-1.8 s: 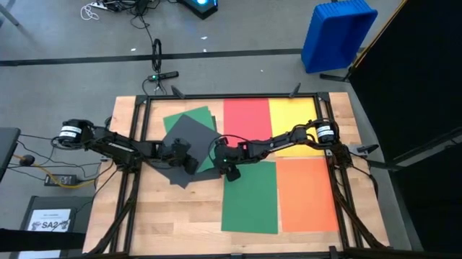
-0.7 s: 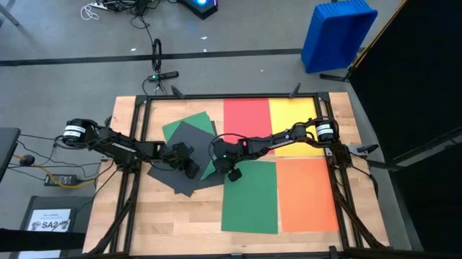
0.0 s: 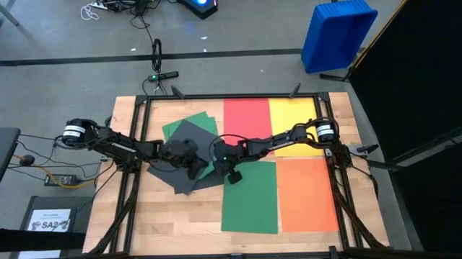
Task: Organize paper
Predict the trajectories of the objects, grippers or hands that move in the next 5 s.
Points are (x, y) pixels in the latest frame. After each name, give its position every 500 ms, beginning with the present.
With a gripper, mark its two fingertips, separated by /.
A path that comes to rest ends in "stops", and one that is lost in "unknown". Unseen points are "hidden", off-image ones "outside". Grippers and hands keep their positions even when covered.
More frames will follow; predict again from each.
green paper sheet: (193, 150) (195, 151) (195, 154) (195, 155) (195, 155) (195, 155) (195, 155) (193, 153) (191, 150) (193, 149) (206, 157)
robot's left gripper: (209, 164)/(209, 165) (209, 157)/(209, 159) (198, 153)/(198, 155) (189, 168)/(189, 168) (194, 182)/(196, 189) (205, 175)/(209, 187) (207, 176)/(209, 180) (212, 177)/(212, 177) (202, 167)/(202, 167) (199, 154)/(199, 154) (207, 146)/(207, 146)
robot's right gripper: (217, 166)/(217, 166) (216, 168)/(216, 168) (214, 172)/(214, 172) (215, 172)/(215, 172) (215, 171)/(215, 171) (215, 171)/(215, 171) (215, 171)/(215, 171) (212, 168)/(212, 168) (210, 150)/(210, 150) (225, 121)/(225, 121) (254, 105)/(254, 105)

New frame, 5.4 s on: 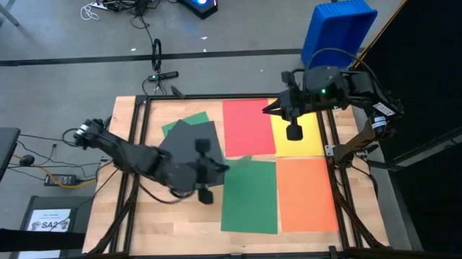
green paper sheet: (217, 163) (234, 174) (244, 185) (247, 190) (246, 188) (243, 179) (241, 161) (244, 141) (251, 139) (253, 146) (247, 154)
robot's left gripper: (227, 164)/(227, 164) (245, 176)/(245, 176) (255, 190)/(255, 190) (254, 192)/(254, 192) (255, 191)/(255, 191) (254, 182)/(254, 182) (253, 153)/(253, 153) (254, 132)/(254, 132) (259, 131)/(259, 131) (255, 148)/(255, 148) (244, 159)/(244, 159)
robot's right gripper: (264, 112)/(264, 112) (267, 124)/(267, 124) (268, 130)/(268, 130) (269, 163)/(269, 163) (275, 208)/(275, 208) (256, 211)/(256, 211) (253, 222)/(253, 222) (256, 222)/(256, 222) (265, 217)/(265, 217) (281, 215)/(281, 215) (282, 215)/(282, 215)

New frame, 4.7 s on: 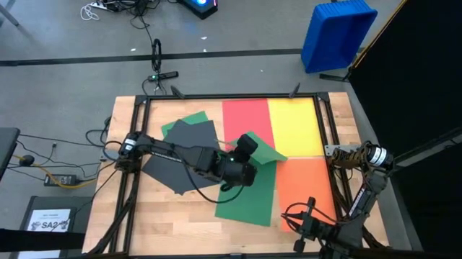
green paper sheet: (253, 150) (243, 157) (242, 166) (242, 172) (243, 173) (244, 174) (244, 174) (245, 175) (246, 177) stops
robot's left gripper: (250, 151)/(250, 151) (236, 161)/(236, 161) (235, 182)/(235, 182) (240, 190)/(240, 190) (241, 190)/(241, 190) (240, 193)/(240, 193) (241, 194)/(241, 194) (243, 195)/(243, 195) (245, 196)/(245, 196) (235, 189)/(235, 189) (224, 185)/(224, 185)
robot's right gripper: (282, 215)/(282, 215) (282, 215)/(282, 215) (279, 212)/(279, 212) (280, 211)/(280, 211) (280, 204)/(280, 204) (284, 195)/(284, 195) (273, 217)/(273, 217) (278, 197)/(278, 197) (276, 199)/(276, 190) (274, 186)/(277, 179) (275, 192)/(275, 192)

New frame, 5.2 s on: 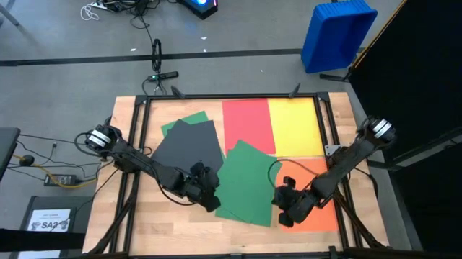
green paper sheet: (245, 180) (245, 180) (245, 180) (245, 186) (242, 194) (242, 198) (243, 201) stops
green paper stack: (248, 187) (248, 187) (248, 187) (245, 189) (244, 189) (246, 194) (247, 198) stops
robot's left gripper: (219, 185)/(219, 185) (213, 189)/(213, 189) (208, 190)/(208, 190) (212, 199)/(212, 199) (206, 210)/(206, 210) (206, 211)/(206, 211) (208, 222)/(208, 222) (205, 213)/(205, 213) (204, 211)/(204, 211) (209, 219)/(209, 219) (213, 223)/(213, 223)
robot's right gripper: (272, 202)/(272, 202) (269, 211)/(269, 211) (267, 208)/(267, 208) (265, 209)/(265, 209) (267, 210)/(267, 210) (269, 215)/(269, 215) (268, 220)/(268, 220) (274, 211)/(274, 210) (279, 220)/(279, 220) (276, 220)/(276, 220) (273, 221)/(273, 221)

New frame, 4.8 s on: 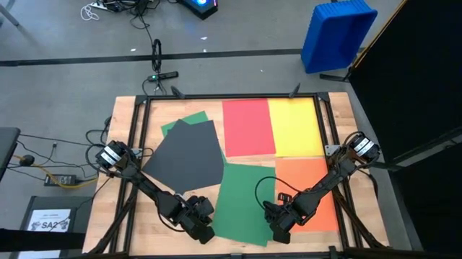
robot's left gripper: (211, 222)/(211, 222) (214, 221)/(214, 221) (214, 221)/(214, 221) (215, 221)/(215, 221) (216, 220)/(216, 220) (214, 219)/(214, 219) (219, 187)/(219, 187) (237, 158)/(237, 158) (245, 164)/(245, 164) (245, 163)/(245, 163) (247, 158)/(247, 158)
robot's right gripper: (274, 221)/(274, 221) (272, 221)/(272, 221) (274, 221)/(274, 221) (274, 220)/(274, 220) (273, 220)/(273, 220) (279, 219)/(279, 219) (264, 229)/(264, 229) (257, 241)/(257, 241) (254, 244)/(254, 244) (257, 243)/(257, 243) (261, 241)/(261, 241)

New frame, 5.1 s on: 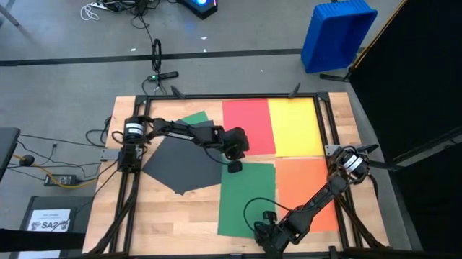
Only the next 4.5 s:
dark gray paper sheet: (195, 156) (195, 156) (195, 156) (195, 156) (194, 156) (185, 156) stops
green paper sheet: (193, 146) (193, 146) (193, 146) (193, 146) (192, 146) (183, 146) stops
robot's left gripper: (245, 156)/(245, 156) (226, 158)/(226, 158) (223, 160)/(223, 160) (217, 162)/(217, 162) (216, 163)/(216, 163) (205, 164)/(205, 164) (217, 160)/(217, 160) (218, 165)/(218, 165) stops
robot's right gripper: (262, 242)/(262, 242) (263, 231)/(263, 231) (273, 188)/(273, 188) (274, 178)/(274, 178) (268, 172)/(268, 172) (268, 172)/(268, 172) (268, 172)/(268, 172) (275, 174)/(275, 174) (272, 177)/(272, 177) (271, 176)/(271, 176)

